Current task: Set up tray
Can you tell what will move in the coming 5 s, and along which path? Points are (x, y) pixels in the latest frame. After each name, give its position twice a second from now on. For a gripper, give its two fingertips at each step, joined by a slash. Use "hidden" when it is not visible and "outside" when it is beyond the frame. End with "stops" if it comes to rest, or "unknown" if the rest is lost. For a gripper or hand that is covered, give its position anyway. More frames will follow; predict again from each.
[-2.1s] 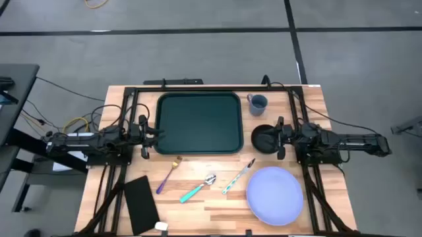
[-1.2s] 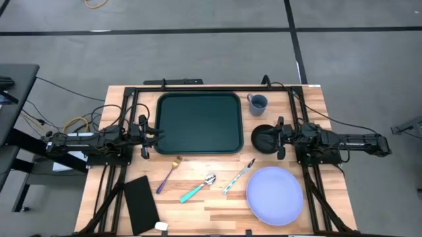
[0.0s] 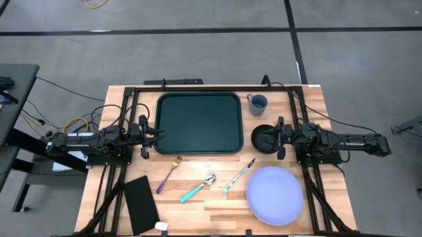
blue-grey mug: (257, 105) (257, 105) (257, 105) (257, 105) (257, 105) (257, 105) (257, 105) (257, 105) (259, 104) (255, 100) (235, 90)
robot's left gripper: (165, 132)/(165, 136) (164, 128)/(164, 130) (161, 121)/(161, 121) (160, 118)/(159, 118) (158, 117)/(158, 116) (157, 115)/(158, 115) (157, 114)/(158, 115) (160, 119)/(161, 120) stops
robot's right gripper: (260, 139)/(260, 133) (260, 139)/(260, 133) (260, 139)/(260, 133) (265, 124)/(264, 123) (267, 118)/(266, 117) (257, 110)/(261, 108) (252, 104)/(257, 101) (250, 109)/(255, 106) (252, 111)/(256, 108) (251, 107)/(251, 106) (228, 92)/(228, 92)

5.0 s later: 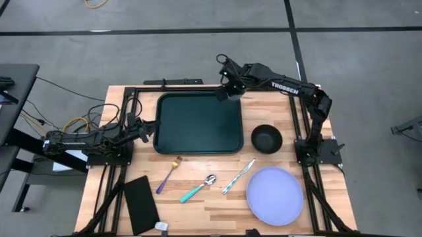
blue-grey mug: (235, 90) (226, 93) (225, 101) (226, 100) stops
robot's left gripper: (161, 121)/(162, 122) (161, 122)/(162, 123) (163, 126)/(163, 127) (164, 129)/(164, 131) (164, 129)/(164, 131) (164, 129)/(164, 130) (164, 129)/(164, 130) (164, 129)/(164, 130) (167, 143)/(167, 145) (180, 138)/(182, 140) (185, 142)/(186, 144)
robot's right gripper: (228, 92)/(228, 92) (219, 95)/(219, 95) (218, 104)/(219, 104) (222, 98)/(222, 98) (222, 101)/(222, 101) (220, 102)/(221, 102) (219, 102)/(222, 100) (216, 94)/(219, 92) (220, 122)/(223, 119) (253, 172)/(257, 169) (289, 224)/(291, 219)

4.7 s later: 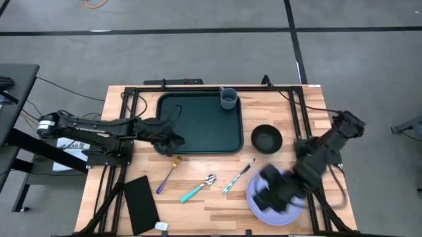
lavender plate: (274, 196) (274, 196) (274, 196) (274, 196) (274, 195) (274, 194) (272, 192) (269, 190) (261, 185) (244, 177) (228, 164)
robot's left gripper: (185, 139)/(186, 142) (183, 151)/(183, 154) (187, 159)/(186, 163) (192, 160)/(191, 164) (192, 160)/(191, 164) (191, 161)/(190, 164) (191, 161)/(190, 164) (191, 161)/(190, 164) (191, 161)/(190, 164) (191, 161)/(190, 165) (189, 157)/(189, 161)
robot's right gripper: (263, 196)/(266, 193) (288, 227)/(289, 222) (279, 225)/(280, 219) (271, 231)/(272, 226) (264, 226)/(265, 221) (261, 219)/(263, 214) (259, 216)/(259, 214) (257, 213)/(258, 213) (253, 210)/(253, 210) (248, 213)/(248, 213) (237, 190)/(237, 190)

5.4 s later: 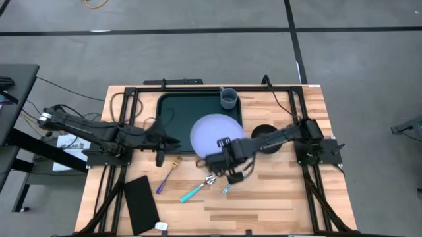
lavender plate: (218, 138) (216, 128) (218, 126) stops
black bowl: (266, 139) (266, 139) (266, 139) (266, 139) (266, 139) (266, 139) (266, 139) (266, 139) (266, 139) (255, 132) (241, 124)
robot's left gripper: (180, 141)/(181, 145) (174, 135)/(175, 138) (174, 134)/(175, 137) (174, 134)/(175, 137) (174, 134)/(175, 137) (174, 136)/(175, 139) (177, 143)/(178, 146) stops
robot's right gripper: (226, 163)/(226, 163) (222, 150)/(222, 150) (220, 147)/(220, 147) (222, 147)/(222, 145) (221, 147)/(221, 145) (245, 152)/(247, 149) (261, 158)/(263, 157) (260, 155)/(263, 153) (263, 156)/(264, 154) (261, 153)/(261, 153) (236, 139)/(236, 139)

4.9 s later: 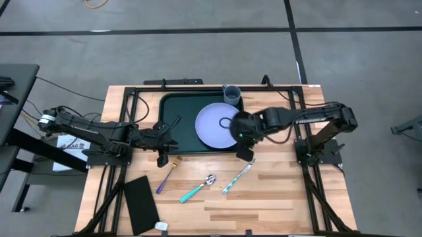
black bowl: (245, 126) (223, 118) (221, 122) stops
black napkin with white tag: (142, 205) (142, 205) (142, 205) (142, 205) (142, 205) (142, 205) (142, 205) (142, 205) (142, 205) (142, 202) (144, 190)
robot's left gripper: (179, 144)/(179, 148) (179, 142)/(179, 146) (179, 140)/(180, 144) (179, 140)/(180, 144) (176, 142)/(177, 145) (159, 160)/(159, 164) (144, 175)/(144, 179) (143, 178)/(143, 184) (142, 178)/(142, 185) (143, 180)/(143, 181) (141, 169)/(141, 169)
robot's right gripper: (241, 142)/(241, 142) (226, 134)/(226, 134) (224, 137)/(224, 137) (224, 137)/(224, 135) (216, 137)/(217, 134) (223, 144)/(223, 142) (234, 166)/(234, 164) (231, 170)/(231, 167) stops

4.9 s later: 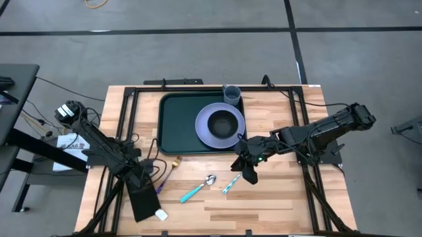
black napkin with white tag: (143, 195) (147, 171) (164, 151) (169, 137) (174, 131) (178, 129) (179, 126) stops
robot's left gripper: (141, 172)/(141, 172) (151, 152)/(151, 153) (171, 134)/(171, 134) (176, 119)/(176, 119) (179, 117)/(179, 117) (181, 107)/(181, 107) (181, 107)/(181, 107) (181, 106)/(181, 108) (178, 110)/(179, 113) (170, 143)/(172, 145) (163, 168)/(167, 171)
robot's right gripper: (232, 170)/(232, 168) (230, 167)/(230, 165) (229, 162)/(229, 160) (228, 160)/(228, 157) (227, 155)/(227, 152) (227, 153)/(227, 151) (227, 153)/(227, 151) (227, 153)/(227, 151) (228, 154)/(228, 152) (236, 157)/(236, 155) (237, 160)/(237, 157)

